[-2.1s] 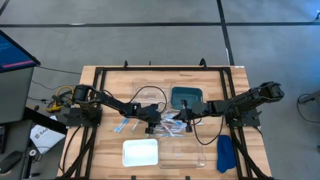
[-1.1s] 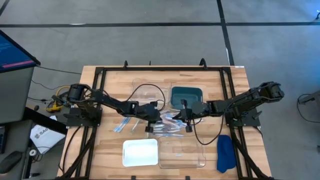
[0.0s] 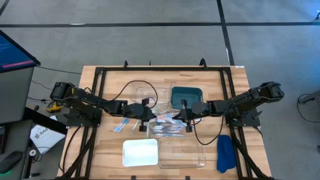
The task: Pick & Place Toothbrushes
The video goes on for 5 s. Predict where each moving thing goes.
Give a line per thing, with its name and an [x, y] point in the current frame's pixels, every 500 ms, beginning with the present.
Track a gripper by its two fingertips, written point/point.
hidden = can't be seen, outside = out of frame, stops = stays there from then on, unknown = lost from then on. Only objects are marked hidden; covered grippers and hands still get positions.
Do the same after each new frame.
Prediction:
orange and white toothbrush: [165, 116] [165, 116] [165, 116] [165, 116] [165, 116] [164, 115] [163, 114] [163, 114] [159, 114] [158, 112] [158, 111]
robot's left gripper: [156, 118]/[156, 118] [153, 112]/[153, 114] [156, 114]/[156, 118] [159, 111]/[159, 115] [156, 110]/[157, 114] [154, 110]/[155, 113] [155, 111]/[155, 112] [155, 112]/[155, 113] [151, 114]/[151, 114] stops

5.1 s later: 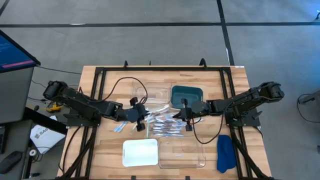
orange and white toothbrush: [158, 111] [157, 127] [154, 145] [151, 151] [147, 150] [146, 150] [144, 153] stops
robot's left gripper: [149, 113]/[149, 114] [149, 132]/[150, 132] [144, 153]/[144, 154] [141, 154]/[141, 154] [139, 156]/[140, 157] [136, 155]/[136, 155] [137, 153]/[138, 154] [137, 151]/[139, 154] [142, 139]/[143, 142] [145, 106]/[148, 109] [150, 84]/[152, 86]
robot's right gripper: [173, 117]/[173, 117] [173, 125]/[173, 125] [180, 146]/[180, 146] [187, 154]/[187, 154] [189, 154]/[189, 154] [188, 153]/[188, 153] [188, 153]/[188, 153] [188, 153]/[188, 153] [184, 148]/[184, 148] [172, 112]/[172, 112] [173, 87]/[173, 87]

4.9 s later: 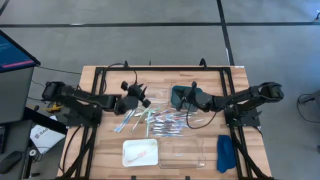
robot's left gripper: [144, 84]/[147, 87] [159, 90]/[160, 93] [159, 91]/[160, 94] [159, 91]/[160, 94] [158, 87]/[159, 90] [158, 87]/[159, 90] [159, 88]/[160, 91] [159, 90]/[160, 93] stops
robot's right gripper: [174, 89]/[174, 89] [167, 95]/[167, 95] [167, 95]/[167, 95] [167, 95]/[167, 95] [167, 97]/[167, 97] [166, 108]/[166, 108] [171, 122]/[170, 122] [174, 128]/[172, 126] [172, 128]/[170, 126] [172, 129]/[170, 126] [173, 126]/[170, 122]

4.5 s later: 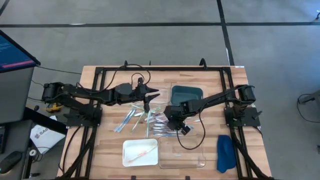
grey and white toothbrush: [168, 120] [168, 120] [168, 121] [168, 122] [168, 122] [167, 120] [172, 114] [182, 94] [184, 96] [186, 97] [187, 99]
robot's right gripper: [173, 129]/[170, 126] [173, 126]/[170, 122] [172, 124]/[170, 121] [172, 123]/[171, 122] [171, 122]/[171, 122] [171, 121]/[171, 121] [172, 115]/[172, 115] [185, 94]/[185, 94] [191, 90]/[191, 90] [192, 97]/[192, 97] [191, 98]/[191, 98]

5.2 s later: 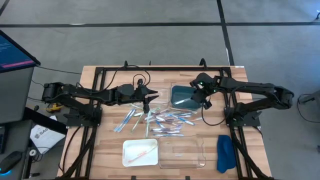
robot's right gripper: [191, 99]/[191, 99] [190, 101]/[190, 101] [188, 97]/[188, 96] [188, 97]/[187, 94] [185, 93]/[185, 89] [178, 99]/[179, 95] [175, 113]/[175, 109] [177, 115]/[177, 112] stops

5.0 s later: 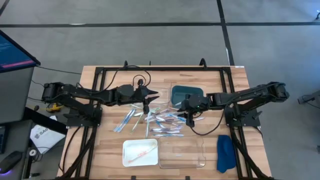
pale blue and white toothbrush: [178, 118] [178, 118] [178, 118] [178, 118] [178, 118] [178, 118] [178, 118] [176, 117] [173, 112] [162, 93] [153, 84]
robot's left gripper: [158, 93]/[159, 96] [158, 93]/[159, 96] [158, 93]/[159, 96] [158, 93]/[159, 96] [158, 93]/[159, 96] [158, 93]/[159, 96] [158, 93]/[159, 96] [158, 93]/[159, 97] [155, 90]/[156, 93] [148, 83]/[150, 85] [145, 82]/[147, 84]
robot's right gripper: [177, 116]/[177, 112] [177, 120]/[177, 115] [178, 120]/[178, 114] [178, 122]/[178, 116] [178, 122]/[178, 117] [178, 120]/[178, 119] [179, 120]/[179, 119] [176, 119]/[176, 118] [174, 114]/[173, 113] [161, 93]/[161, 93] [154, 84]/[154, 84]

